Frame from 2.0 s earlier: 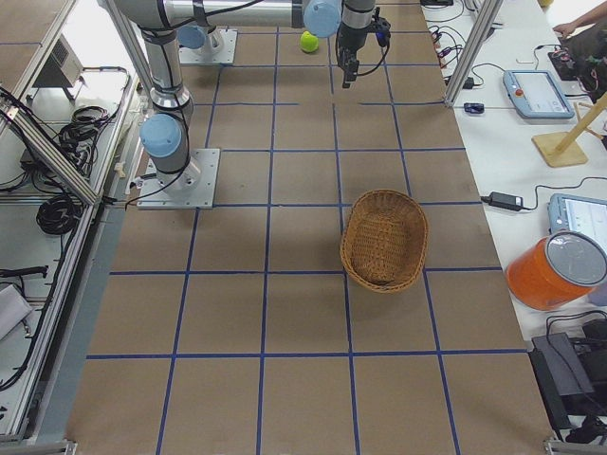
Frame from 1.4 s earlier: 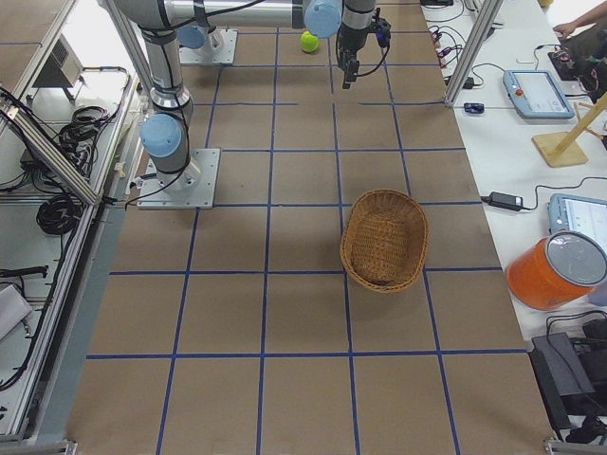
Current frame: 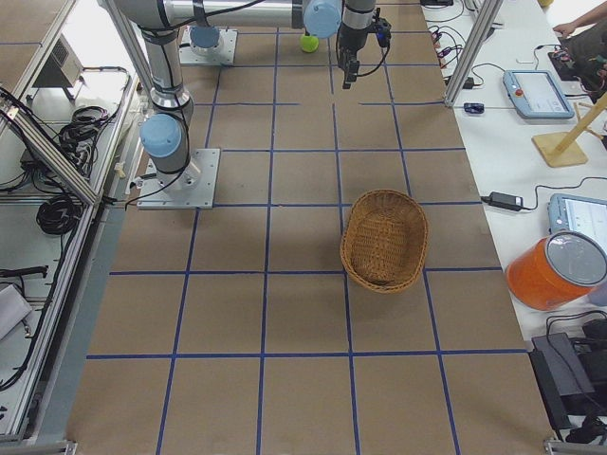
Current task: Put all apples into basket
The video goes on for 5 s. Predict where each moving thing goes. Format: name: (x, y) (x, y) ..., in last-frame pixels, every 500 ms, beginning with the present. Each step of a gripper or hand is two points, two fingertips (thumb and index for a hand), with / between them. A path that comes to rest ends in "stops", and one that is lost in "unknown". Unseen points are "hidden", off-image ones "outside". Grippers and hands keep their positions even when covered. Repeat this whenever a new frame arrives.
green apple: (309, 42) (309, 42) (315, 45) (323, 51) (330, 60) (328, 86) (329, 93) stops
robot's left gripper: (306, 25)/(307, 36) (310, 34)/(311, 45) (310, 35)/(312, 45) (321, 34)/(328, 43) (327, 65)/(336, 73) (324, 85)/(334, 94) (328, 81)/(339, 90) (333, 49)/(344, 58) (317, 12)/(320, 24) outside/(315, 4) outside/(308, 5)
robot's right gripper: (341, 69)/(346, 88) (342, 70)/(345, 90) (342, 71)/(346, 91) (342, 71)/(345, 91) (342, 72)/(345, 91) (342, 73)/(345, 92) (342, 74)/(345, 93) (338, 69)/(340, 88) (331, 76)/(333, 93) (332, 87)/(333, 103) (330, 89)/(330, 105)

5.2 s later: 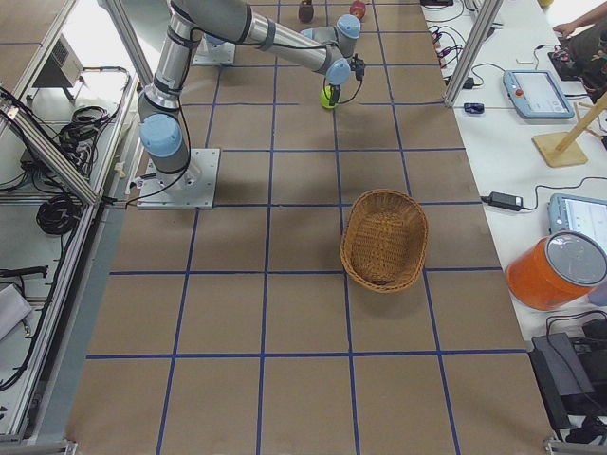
green apple: (330, 97) (345, 120) (360, 142) (375, 166) (383, 220) (385, 228) (388, 232) stops
dark red apple: (305, 12) (307, 11) (308, 10) (309, 9) (325, 21) hidden hidden hidden (327, 92) stops
robot's left gripper: outside/(306, 7) (305, 4)/(303, 13) (307, 9)/(305, 18) (310, 8)/(309, 15) (323, 17)/(326, 25) (325, 58)/(331, 67) (322, 83)/(327, 93) (326, 79)/(336, 89) (337, 46)/(348, 54) (343, 9)/(348, 19) outside/(352, 3)
robot's right gripper: (329, 89)/(330, 105) (333, 90)/(334, 105) (364, 104)/(367, 119) (372, 160)/(381, 179) (377, 213)/(392, 232) (380, 210)/(397, 232) (381, 173)/(399, 194) (371, 133)/(382, 156) (361, 102)/(368, 123) (336, 71)/(339, 88) (328, 72)/(330, 87)

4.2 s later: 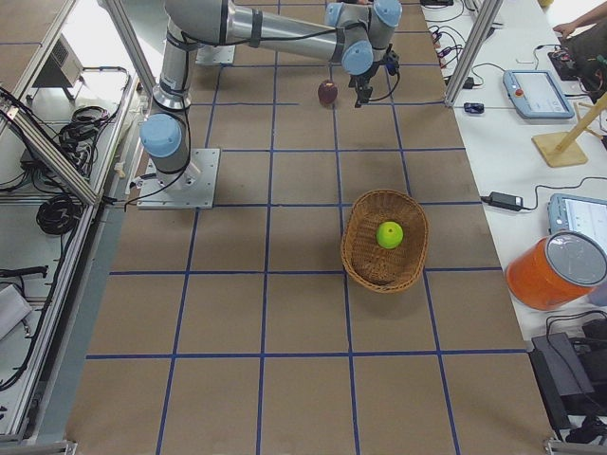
dark red apple: (327, 92) (327, 92) (327, 92) (327, 92) (340, 122) (353, 151) (365, 180) (378, 202) (388, 206) (398, 210) (398, 210)
red-yellow apple: hidden hidden hidden (358, 10) (353, 9) (348, 8) (344, 21) (339, 61) (336, 79) (334, 97) (334, 97)
robot's left gripper: (339, 29)/(347, 39) outside/(349, 9) outside/(354, 3) (357, 3)/(354, 13) (359, 6)/(356, 14) (349, 1)/(349, 7) (342, 16)/(347, 22) (334, 61)/(341, 68) (328, 82)/(335, 90) (328, 80)/(336, 91) (322, 44)/(330, 55)
robot's right gripper: (350, 87)/(356, 106) (330, 69)/(333, 84) (327, 77)/(329, 91) (324, 88)/(326, 102) (333, 86)/(335, 98) (353, 117)/(358, 132) (362, 177)/(375, 193) (375, 195)/(388, 211) (380, 198)/(399, 215) (378, 168)/(393, 188) (359, 117)/(368, 135)

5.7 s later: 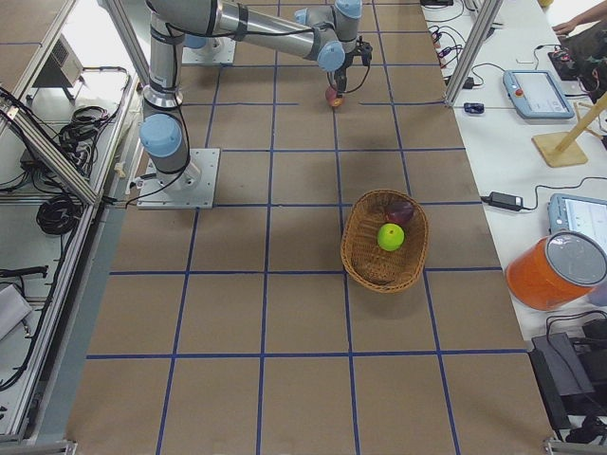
red-yellow apple: (334, 97) (334, 97) (334, 97) (340, 93) (363, 127) (376, 180) (381, 237) (386, 267) (389, 268) stops
person's hand: (561, 35)/(552, 28) (562, 18)/(555, 21) (586, 31)/(582, 31) outside outside outside outside outside outside outside outside
robot's right gripper: (336, 80)/(338, 97) (329, 82)/(331, 97) (335, 91)/(337, 106) (343, 90)/(344, 102) (372, 118)/(373, 131) (389, 193)/(397, 209) (392, 242)/(405, 258) (385, 236)/(402, 259) (373, 146)/(384, 168) (326, 56)/(332, 75) (323, 55)/(330, 74)

